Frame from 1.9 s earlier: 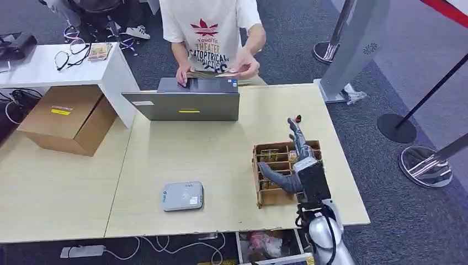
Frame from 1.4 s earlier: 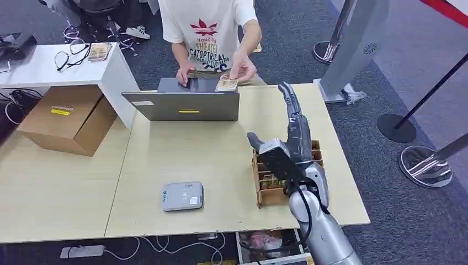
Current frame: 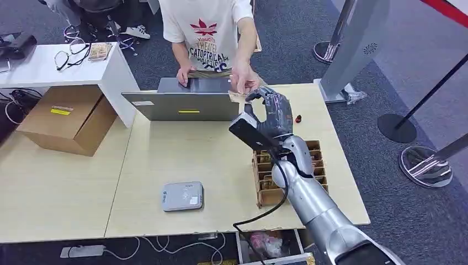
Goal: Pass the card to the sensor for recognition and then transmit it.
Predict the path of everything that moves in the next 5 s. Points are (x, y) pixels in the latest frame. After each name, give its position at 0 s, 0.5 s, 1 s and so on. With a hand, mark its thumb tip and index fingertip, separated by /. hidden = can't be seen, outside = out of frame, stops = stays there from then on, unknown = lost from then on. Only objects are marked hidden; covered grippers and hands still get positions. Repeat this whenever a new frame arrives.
beige printed card: (238, 97) (236, 101) (231, 110) (214, 125) (206, 144) (200, 167) (188, 185) (171, 201) (177, 204) (189, 196) (193, 198)
gloved robot hand: (247, 105)/(247, 98) (248, 105)/(246, 100) (241, 114)/(237, 109) (226, 129)/(222, 124) (217, 146)/(214, 142) (210, 168)/(207, 164) (197, 186)/(195, 181) (183, 199)/(179, 194) (187, 204)/(184, 198) (202, 198)/(199, 191) (206, 199)/(204, 193)
human hand on the right: (241, 92)/(234, 90) (238, 94)/(233, 90) (239, 96)/(241, 98) (248, 101)/(250, 105) (253, 108)/(254, 112) (252, 111)/(254, 115) stops

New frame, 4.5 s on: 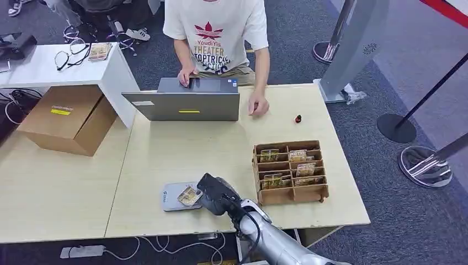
beige printed card: (189, 196) (193, 198) (191, 185) (193, 165) (211, 118) (225, 89) (228, 90) (230, 80) hidden (261, 104) (258, 107)
gloved robot hand: (202, 198)/(199, 191) (206, 199)/(204, 193) (205, 186)/(202, 179) (207, 167)/(203, 159) (226, 121)/(223, 113) (239, 93)/(236, 85) (241, 94)/(240, 85) (236, 103)/(252, 70) (245, 106)/(266, 68) (283, 114)/(293, 89) (298, 125)/(304, 105)
human hand on the right: (251, 113)/(254, 116) (250, 113)/(254, 116) (250, 113)/(254, 116) (251, 109)/(254, 113) (250, 92)/(255, 98) (233, 70)/(231, 78) (229, 79)/(221, 77) (236, 77)/(231, 77) (261, 87)/(267, 93) (261, 96)/(265, 98) (257, 104)/(260, 109)

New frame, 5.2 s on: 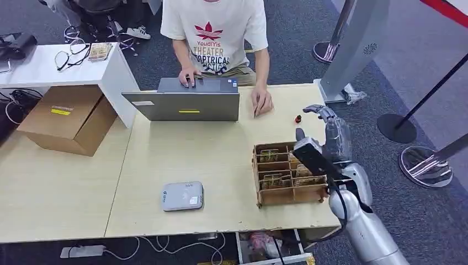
beige printed card: (257, 109) (262, 100) (265, 101) (268, 103) stops
gloved robot hand: (299, 130)/(304, 110) (302, 145)/(306, 126) (299, 153)/(302, 136) (297, 160)/(298, 145) (294, 161)/(295, 149) (294, 158)/(297, 146) (299, 159)/(302, 145) (306, 160)/(306, 147) (304, 164)/(303, 153) stops
human hand on the right: (255, 107)/(257, 114) (259, 100)/(263, 103) (251, 98)/(254, 103) (242, 96)/(244, 103) (237, 91)/(241, 101) stops

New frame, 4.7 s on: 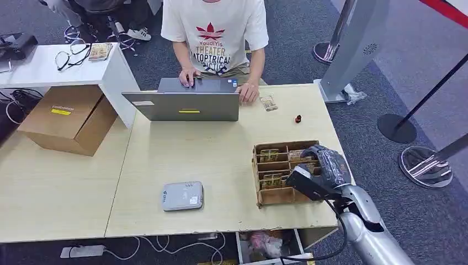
beige printed card: (306, 171) (307, 168) (307, 162) (306, 158) stops
wooden compartment organizer: (290, 173) (290, 171) (290, 167) (289, 164) stops
gloved robot hand: (302, 166)/(301, 156) (303, 164)/(302, 153) (302, 160)/(302, 150) (301, 157)/(302, 149) (301, 156)/(302, 150) (300, 156)/(302, 150) (300, 156)/(303, 150) (300, 156)/(304, 150) (301, 154)/(304, 145) (301, 151)/(304, 133) (301, 150)/(304, 135)

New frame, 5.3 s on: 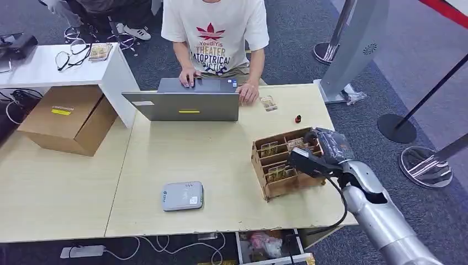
beige printed card: (306, 157) (306, 157) (306, 157) (306, 157) (306, 157) hidden (307, 149) (307, 138) hidden hidden hidden
wooden compartment organizer: (289, 163) (289, 163) (289, 163) (289, 163) (289, 163) (288, 162) (285, 155) (282, 146) stops
gloved robot hand: (302, 150)/(305, 139) (303, 152)/(307, 142) (303, 152)/(305, 140) (302, 153)/(304, 140) (302, 154)/(305, 143) (303, 155)/(307, 147) (305, 149)/(309, 141) (307, 125)/(310, 118) (303, 102)/(306, 96) (290, 96)/(293, 90) (282, 95)/(286, 89)
human hand on the right: (237, 91)/(241, 101) (237, 91)/(241, 101) (237, 91)/(241, 101) (237, 91)/(241, 101) (237, 91)/(241, 101) (237, 91)/(241, 101) (237, 91)/(241, 101) (239, 91)/(242, 101) (250, 91)/(253, 99) (263, 93)/(267, 98) (260, 99)/(266, 104)

